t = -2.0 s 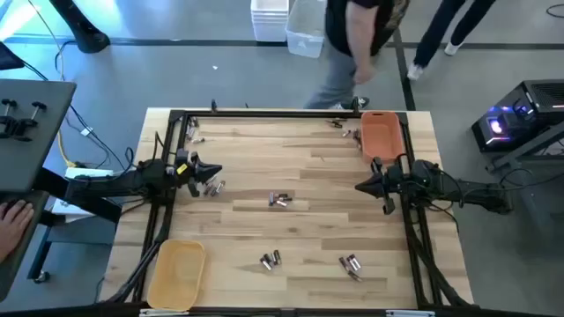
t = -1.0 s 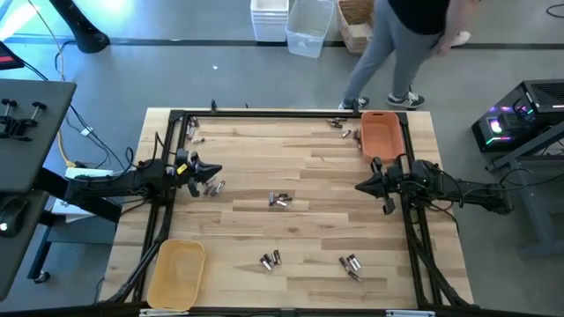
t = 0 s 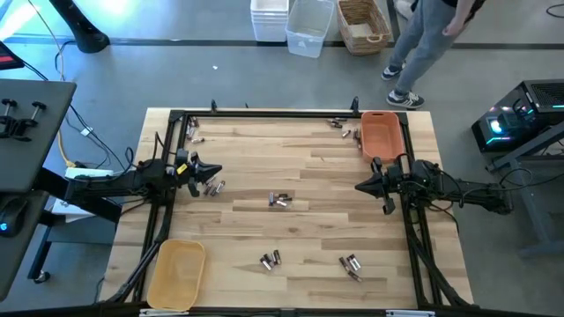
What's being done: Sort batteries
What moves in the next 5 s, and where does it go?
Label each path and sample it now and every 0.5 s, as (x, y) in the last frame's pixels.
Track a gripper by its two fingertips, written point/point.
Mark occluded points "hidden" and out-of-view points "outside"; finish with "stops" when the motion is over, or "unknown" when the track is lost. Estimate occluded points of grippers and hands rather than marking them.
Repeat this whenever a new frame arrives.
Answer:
silver battery: (355, 262) (355, 262) (355, 262) (355, 262) (355, 262) hidden hidden hidden (371, 258) (384, 255) (396, 251)
silver battery: (351, 264) (351, 264) (351, 264) (351, 264) (351, 264) hidden hidden hidden (362, 261) (370, 258) (377, 256)
robot's right gripper: (355, 187)/(355, 187) (355, 187)/(355, 187) (355, 187)/(355, 187) (361, 179)/(361, 179) (352, 268)/(352, 268) (346, 283)/(348, 280) (343, 268)/(347, 264) (342, 266)/(345, 262) (348, 260)/(352, 256) (344, 264)/(348, 260) (339, 246)/(340, 245)

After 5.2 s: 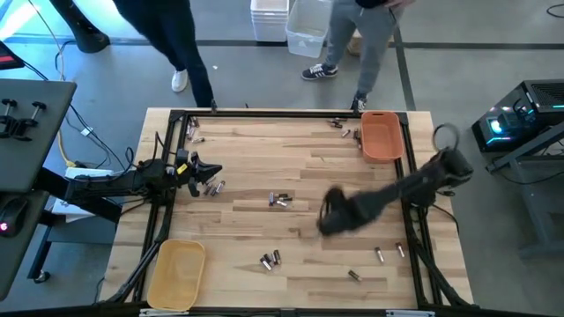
silver battery: (380, 254) (386, 253) (391, 251) (397, 249) (400, 248) hidden hidden (400, 248) stops
robot's right gripper: (337, 208)/(337, 208) (369, 141)/(370, 141) (370, 141)/(376, 140) (347, 158)/(356, 155) (352, 274)/(358, 266) (353, 279)/(359, 270) (355, 279)/(357, 275) (339, 208)/(340, 207) (367, 135)/(368, 135) (376, 143)/(382, 142) (337, 137)/(347, 135)

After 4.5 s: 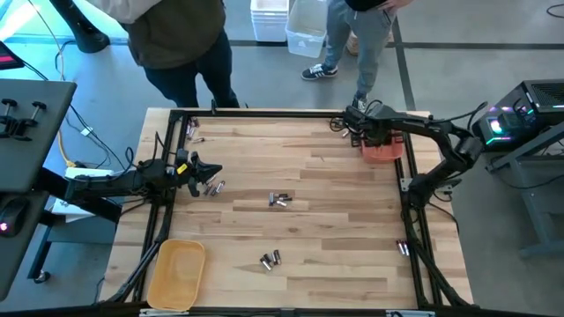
silver battery: (265, 264) hidden hidden hidden hidden hidden hidden hidden (248, 281) (248, 281) hidden
black and copper battery: (269, 260) hidden hidden hidden hidden hidden hidden hidden (249, 274) stops
black and copper battery: (278, 257) hidden hidden hidden hidden hidden hidden hidden (204, 245) stops
robot's right gripper: (376, 143)/(382, 142) (337, 137)/(347, 135) (293, 232)/(301, 226) (277, 258)/(286, 251) (272, 258)/(281, 253) (276, 256)/(286, 250) (287, 256)/(294, 251) (292, 250)/(292, 250) (278, 256)/(278, 256) (264, 272)/(264, 272) (259, 277)/(259, 277)

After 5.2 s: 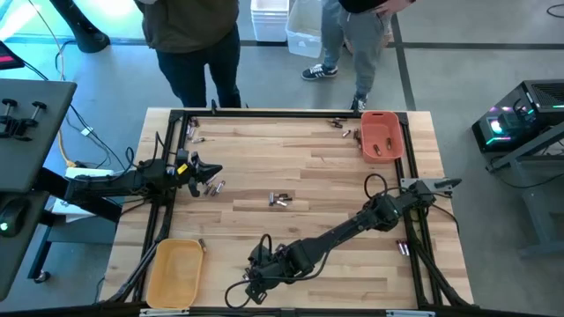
silver battery: (271, 199) (271, 199) (271, 199) (271, 199) hidden hidden hidden hidden hidden hidden (225, 216)
black and copper battery: (282, 195) (282, 195) (282, 195) (282, 195) hidden hidden hidden hidden (284, 161) (284, 151) (285, 144)
slim black and copper battery: (285, 199) (285, 199) (285, 199) (285, 199) hidden hidden hidden hidden hidden (290, 162) (291, 156)
robot's right gripper: (258, 276)/(258, 276) (260, 275)/(260, 275) (264, 273)/(264, 273) (275, 262)/(280, 258) (264, 209)/(274, 204) (266, 204)/(275, 200) (265, 201)/(274, 198) (266, 203)/(274, 200) (267, 197)/(268, 197) (248, 211)/(248, 210) (228, 222)/(229, 221)

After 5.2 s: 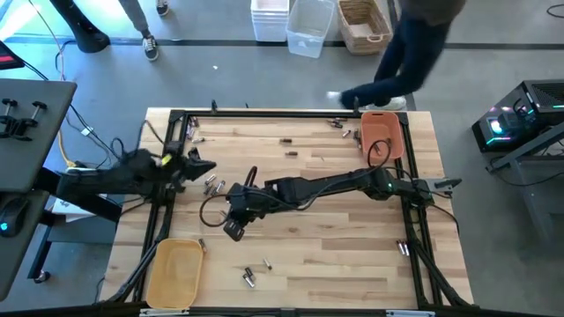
black and copper battery: (203, 245) (203, 245) hidden hidden hidden hidden (234, 173) (240, 158) (244, 145) (248, 137) (251, 129)
silver battery: (225, 216) (241, 185) (245, 179) hidden hidden hidden hidden hidden (203, 252) stops
yellow plastic tray: (175, 274) (175, 274) (175, 274) (185, 267) (198, 258) (207, 252) stops
robot's left gripper: (217, 167)/(217, 167) (187, 221)/(187, 221) (181, 256)/(181, 256) (206, 253)/(206, 253) (229, 232)/(229, 232) (198, 207)/(198, 207) (201, 197)/(201, 197) (200, 197)/(200, 197) (211, 175)/(211, 175) (240, 199)/(241, 201) (246, 227)/(240, 237)
robot's right gripper: (227, 217)/(228, 216) (246, 185)/(246, 184) (252, 181)/(253, 180) (254, 186)/(255, 185) (269, 197)/(269, 196) (241, 233)/(241, 232) (219, 238)/(219, 237) (214, 240)/(218, 227) (255, 171)/(262, 157) (288, 167)/(289, 153) (295, 173)/(299, 159)

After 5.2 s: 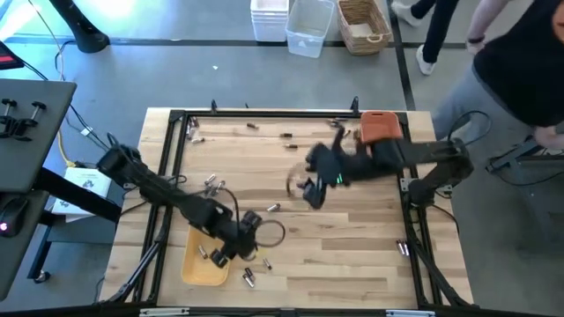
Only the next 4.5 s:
black and copper battery: (249, 274) hidden hidden hidden hidden hidden hidden (232, 239) stops
slim silver battery: (267, 264) (267, 264) hidden hidden hidden hidden (284, 227) (292, 203) (299, 182) (304, 169)
robot's left gripper: (253, 243)/(244, 254) (257, 265)/(248, 275) (255, 264)/(247, 273) (255, 266)/(251, 270) (253, 267)/(252, 268) (258, 248)/(257, 249) (243, 259)/(243, 259) (251, 301)/(251, 301) (277, 312)/(271, 315) (275, 309)/(274, 309)
robot's right gripper: (298, 185)/(307, 172) (308, 215)/(319, 203) (307, 214)/(318, 202) (306, 213)/(318, 201) (306, 213)/(318, 201) (306, 211)/(317, 199) (297, 241)/(306, 229) (296, 267)/(299, 261) (303, 265)/(303, 265) (304, 267)/(304, 267)

